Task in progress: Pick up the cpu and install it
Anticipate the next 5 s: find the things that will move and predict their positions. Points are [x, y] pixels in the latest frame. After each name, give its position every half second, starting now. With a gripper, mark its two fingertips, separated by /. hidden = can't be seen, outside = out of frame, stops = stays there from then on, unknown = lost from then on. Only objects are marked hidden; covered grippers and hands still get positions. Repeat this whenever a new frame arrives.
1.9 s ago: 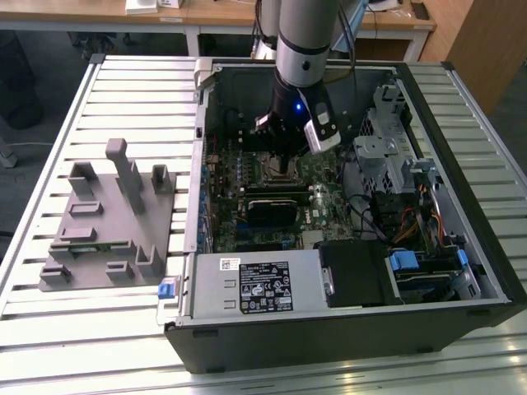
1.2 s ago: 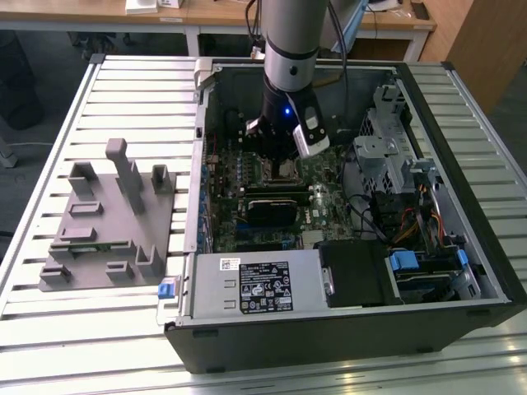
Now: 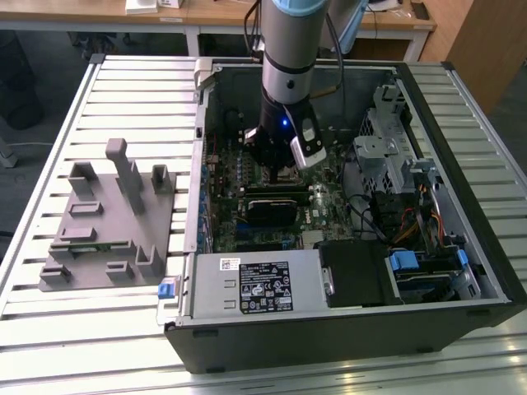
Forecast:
black robot gripper: [272, 184]/[275, 184] [271, 186]/[274, 186] [270, 189]/[273, 189] [268, 190]/[272, 190] [268, 188]/[271, 188] [268, 183]/[272, 183] [268, 178]/[272, 178] [269, 172]/[273, 172] [271, 168]/[275, 168] [277, 171]/[280, 171] [276, 174]/[279, 174]

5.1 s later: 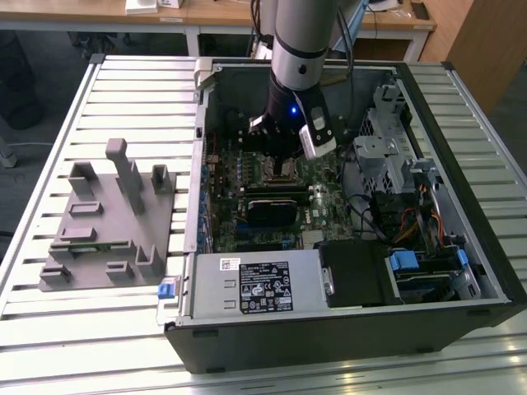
black robot gripper: [276, 174]/[279, 174] [273, 178]/[277, 178] [271, 180]/[275, 180] [271, 179]/[274, 179] [270, 178]/[274, 178] [269, 179]/[272, 179] [268, 182]/[272, 182] [267, 184]/[270, 184] [266, 185]/[269, 185] stops

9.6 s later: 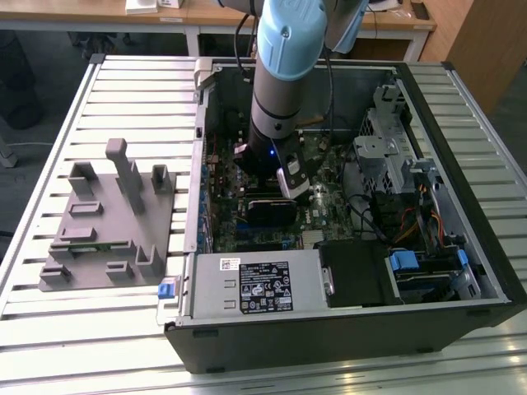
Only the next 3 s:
black robot gripper: [260, 188]/[263, 188] [260, 187]/[263, 187] [259, 186]/[262, 186] [259, 184]/[262, 184] [259, 180]/[262, 180] [259, 176]/[262, 176] [259, 172]/[263, 172]

